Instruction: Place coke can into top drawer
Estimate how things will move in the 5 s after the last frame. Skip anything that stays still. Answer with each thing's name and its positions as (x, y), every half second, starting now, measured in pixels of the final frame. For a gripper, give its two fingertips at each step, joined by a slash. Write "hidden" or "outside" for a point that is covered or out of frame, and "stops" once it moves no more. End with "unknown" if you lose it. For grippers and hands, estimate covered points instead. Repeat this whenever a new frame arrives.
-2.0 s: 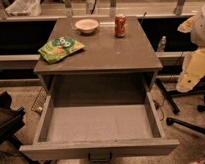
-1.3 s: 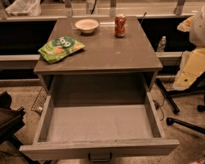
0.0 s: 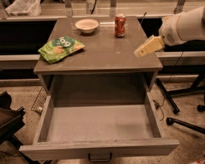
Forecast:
robot gripper: (136, 54)/(163, 20) (133, 49)/(163, 17) (130, 43)/(163, 15) (116, 37)/(147, 18) (110, 33)/(138, 19) (108, 31)/(134, 19) (104, 28)/(129, 18) (104, 26)/(127, 17) (108, 23)/(122, 17) (109, 22)/(120, 17) (110, 20)/(121, 16)

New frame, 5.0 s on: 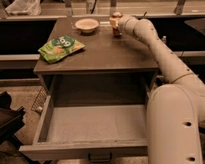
red coke can: (117, 24) (122, 16) (131, 15) (136, 23) (133, 44) (129, 60) (126, 63) (112, 78) (101, 89) (92, 97) (80, 102)
robot gripper: (110, 20)/(121, 16) (114, 12)/(126, 8) (122, 11)/(136, 6) (127, 18)/(143, 12) (122, 40)/(141, 32) (118, 56)/(138, 47) (115, 59)/(135, 51) (103, 76)/(118, 66) (93, 88)/(105, 77) (84, 98)/(94, 85) (73, 105)/(81, 91)

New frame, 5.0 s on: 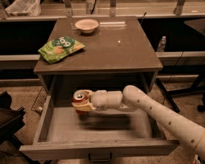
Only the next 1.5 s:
red coke can: (80, 102) (75, 106) (74, 108) (73, 109)
robot gripper: (73, 105)/(81, 91) (68, 110)/(74, 95) (66, 112)/(72, 96) (65, 115)/(70, 98)

